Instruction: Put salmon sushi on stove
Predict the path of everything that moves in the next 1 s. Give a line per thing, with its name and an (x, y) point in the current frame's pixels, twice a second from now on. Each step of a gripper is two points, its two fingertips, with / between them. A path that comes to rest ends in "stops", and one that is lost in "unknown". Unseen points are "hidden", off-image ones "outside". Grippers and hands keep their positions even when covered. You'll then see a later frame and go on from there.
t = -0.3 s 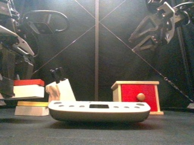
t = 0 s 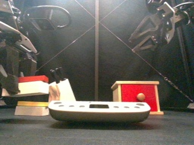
salmon sushi toy: (26, 86) (69, 63) (91, 73)
robot's left gripper: (36, 77)/(19, 72) (72, 62)/(65, 56) (85, 77)/(82, 73)
robot's right gripper: (134, 37)/(136, 47) (138, 32)/(140, 44) (142, 32)/(143, 44)

